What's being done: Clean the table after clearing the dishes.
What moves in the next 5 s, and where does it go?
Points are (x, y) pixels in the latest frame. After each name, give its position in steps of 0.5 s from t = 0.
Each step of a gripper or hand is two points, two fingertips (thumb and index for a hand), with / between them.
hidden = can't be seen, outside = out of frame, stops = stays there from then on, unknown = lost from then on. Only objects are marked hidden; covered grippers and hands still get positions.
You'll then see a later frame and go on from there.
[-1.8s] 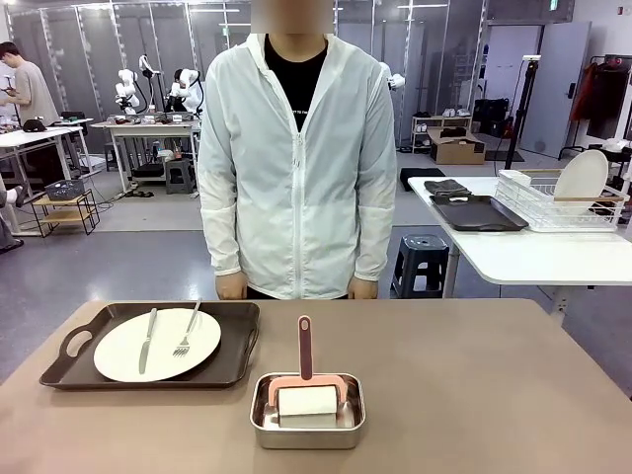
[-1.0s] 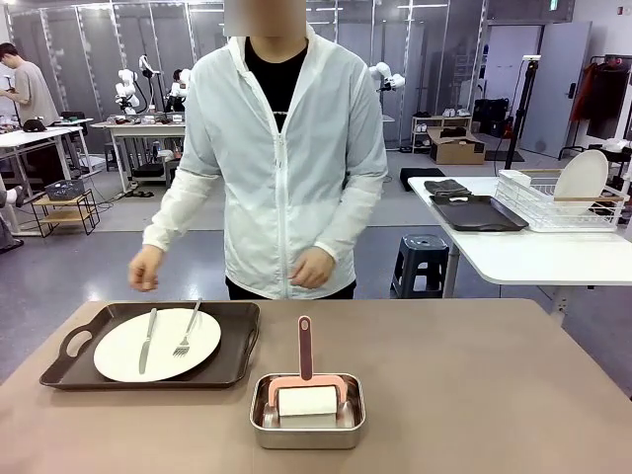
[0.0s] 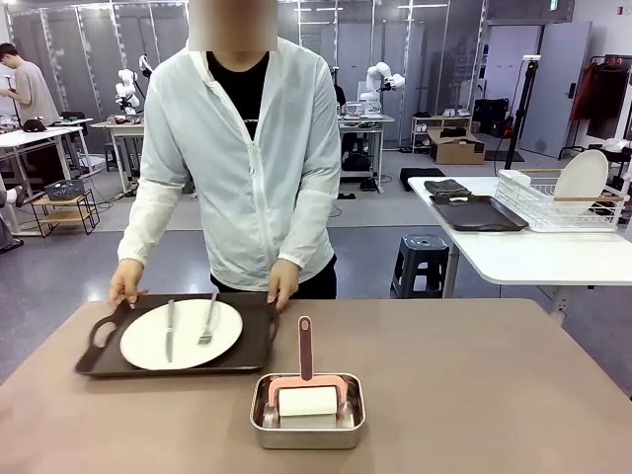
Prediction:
dark brown serving tray: (179, 334) (276, 291) (374, 248) (471, 204) (474, 206) (476, 208) stops
white plate: (182, 334) (277, 290) (373, 246) (468, 202) (471, 205) (474, 207) stops
silver table knife: (170, 331) (269, 290) (369, 249) (468, 207) (471, 209) (474, 211) (476, 213) (476, 213) (477, 207) (479, 196) (479, 185)
silver fork: (208, 320) (291, 279) (373, 239) (455, 199) (459, 201) (462, 203) stops
hand on the left: (132, 301)/(117, 307) (242, 275)/(231, 281) (352, 249)/(345, 256) (462, 222)/(459, 230) (468, 221)/(464, 230) (470, 222)/(465, 231) (461, 225)/(455, 233) (470, 212)/(464, 219) (478, 199)/(473, 206) (478, 193)/(473, 200) (477, 185)/(473, 191)
hand on the right: (271, 300)/(278, 310) (322, 261)/(325, 270) (373, 223)/(372, 230) (424, 184)/(420, 190) outside outside (436, 181)/(433, 188) outside outside outside outside
robot's left gripper: outside outside outside (76, 237)/(82, 231) (149, 294)/(166, 268) (154, 304)/(171, 277) (156, 309)/(172, 282) (215, 319)/(223, 297) (255, 336)/(264, 317) (284, 345)/(289, 328) (300, 347)/(300, 333)

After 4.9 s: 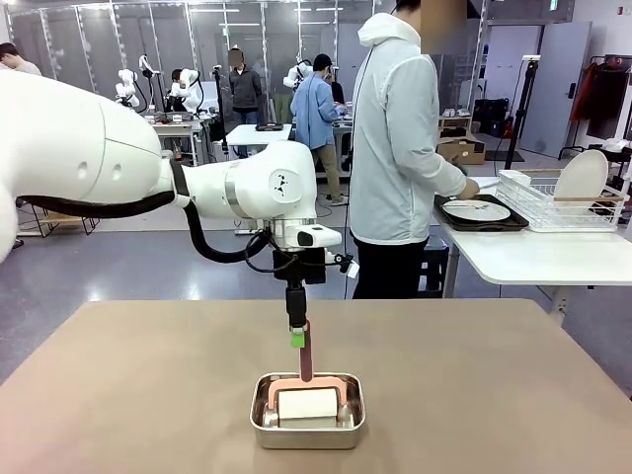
silver table knife: (480, 188) (475, 173) (470, 159) (478, 148) (487, 144) (496, 140) (510, 143) (515, 170) (517, 180) stops
silver fork: (466, 206) (466, 206) (466, 206) (466, 206) (466, 206) (466, 206) (466, 206) (466, 206) (466, 206) (466, 206) (461, 179)
pink lint roller: (307, 377) (307, 379) (307, 380) (295, 372) (265, 347) (235, 322) (218, 310) (227, 298) (221, 292) (226, 317) (222, 331)
dark gray cloth: (449, 178) (462, 170) (475, 163) (477, 151) hidden hidden hidden (447, 164) hidden hidden (464, 182)
hand on the left: (478, 188)/(474, 195) (471, 172)/(469, 179) (464, 157)/(464, 164) (474, 150)/(475, 157) (485, 148)/(487, 154) (495, 146)/(498, 151) (511, 146)/(513, 151) (512, 170)/(511, 179) (483, 201)/(480, 206) (457, 206)/(462, 210) (464, 170)/(463, 178)
hand on the right: outside outside (468, 152)/(477, 158) (467, 142)/(478, 145) outside outside outside outside outside outside outside
robot's left gripper: (298, 346)/(298, 331) (307, 348)/(306, 335) (306, 353)/(306, 352) (308, 353)/(308, 352) (310, 343)/(308, 341) (264, 270)/(259, 273) (197, 285)/(192, 288) (205, 270)/(200, 274) (207, 274)/(202, 280) (211, 302)/(207, 308) (204, 319)/(201, 325)

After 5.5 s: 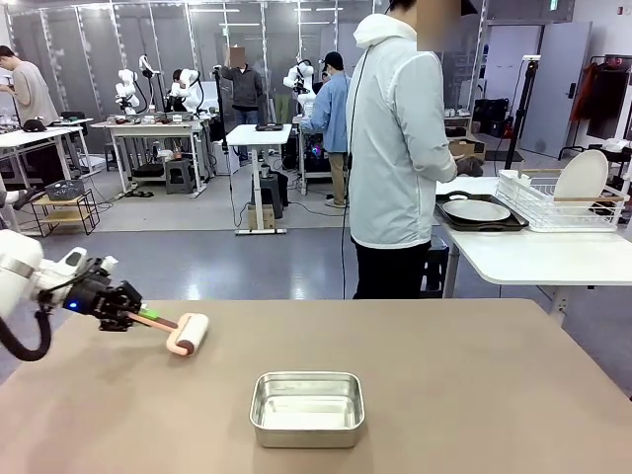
white plate: (476, 210) (476, 210) (476, 210) (476, 210) (476, 210) (476, 210) (476, 210) (465, 200) (458, 182) (475, 178) (478, 177)
silver fork: (458, 164) (458, 162) (457, 161) (460, 156) (482, 141) (511, 146) (511, 166) (511, 178) stops
pink lint roller: (173, 330) (127, 329) (87, 326) (63, 308) (25, 259) (24, 263) (24, 262) (46, 249) (90, 251) (114, 289) (131, 303)
dark gray cloth: (467, 167) (463, 170) (459, 172) (455, 165) (452, 146) (441, 164) hidden hidden (475, 169) (480, 173) (476, 169)
hand on the left: (455, 160)/(454, 167) (458, 157)/(456, 164) (460, 154)/(457, 162) (461, 153)/(460, 159) (483, 143)/(487, 148) (510, 149)/(513, 155) (497, 189)/(495, 197) (482, 204)/(481, 213) (473, 184)/(474, 193) (475, 172)/(475, 181) (478, 173)/(478, 181)
robot's left gripper: (155, 318)/(151, 324) (103, 317)/(99, 323) (66, 310)/(60, 315) (40, 289)/(31, 293) (13, 233)/(3, 235) (8, 239)/outside (9, 238)/outside (21, 230)/(11, 232) (74, 210)/(70, 208) (98, 272)/(100, 265) (101, 276)/(102, 268)

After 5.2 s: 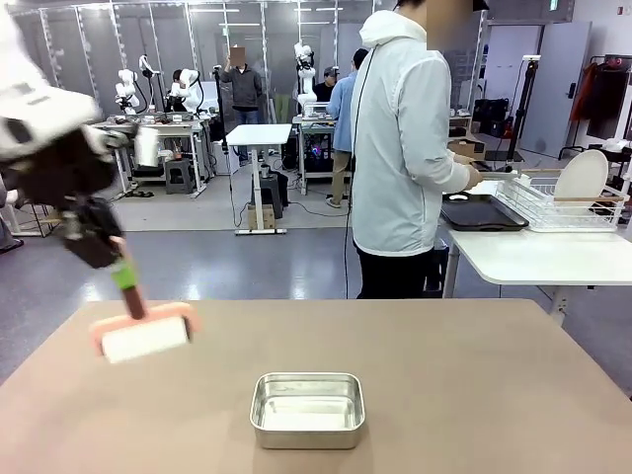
white plate: (480, 177) (471, 180) (502, 166) (557, 166) (568, 178) (567, 182) stops
pink lint roller: (138, 309) (259, 325) (296, 347) (306, 360) (307, 371) stops
dark gray cloth: (474, 167) (476, 169) (481, 155) (459, 162) hidden hidden (445, 188) stops
hand on the left: (479, 174)/(479, 182) (472, 180)/(473, 188) (496, 167)/(497, 175) (558, 154)/(560, 162) (583, 156)/(583, 168) (563, 180)/(562, 192) (510, 217)/(507, 226) (441, 248)/(434, 258) (434, 240)/(423, 248) (417, 247)/(404, 254) (390, 248)/(378, 256)
hand on the right: (464, 162)/(475, 162) (457, 158)/(465, 156) (467, 156)/(479, 156) outside outside outside outside outside outside outside (409, 221)/(409, 231)
robot's left gripper: (125, 282)/(126, 274) (258, 297)/(260, 289) (303, 323)/(304, 315) (312, 335)/(312, 328) (308, 356)/(308, 348) (309, 360)/(309, 339) (307, 343)/(307, 318) (289, 310)/(286, 281) (291, 313)/(289, 284) (291, 313)/(289, 285) (252, 242)/(245, 235)

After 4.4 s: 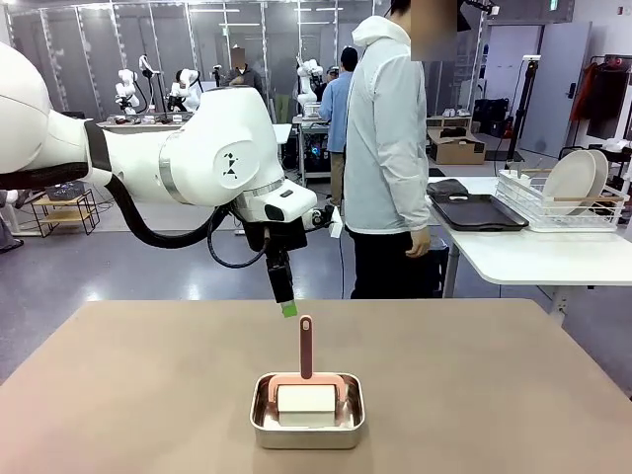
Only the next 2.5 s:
hand on the left: (420, 248)/(407, 255) (407, 244)/(394, 251) (322, 267)/(315, 275) (297, 269)/(291, 278) (271, 272)/(267, 282) (246, 275)/(243, 285)
hand on the right: outside (414, 217)/(413, 227) (392, 238)/(396, 245) (375, 252)/(379, 260) (358, 267)/(361, 276) (342, 281)/(344, 291)
robot's left gripper: (291, 313)/(289, 285) (275, 270)/(268, 254) (103, 185)/(113, 211) outside outside outside

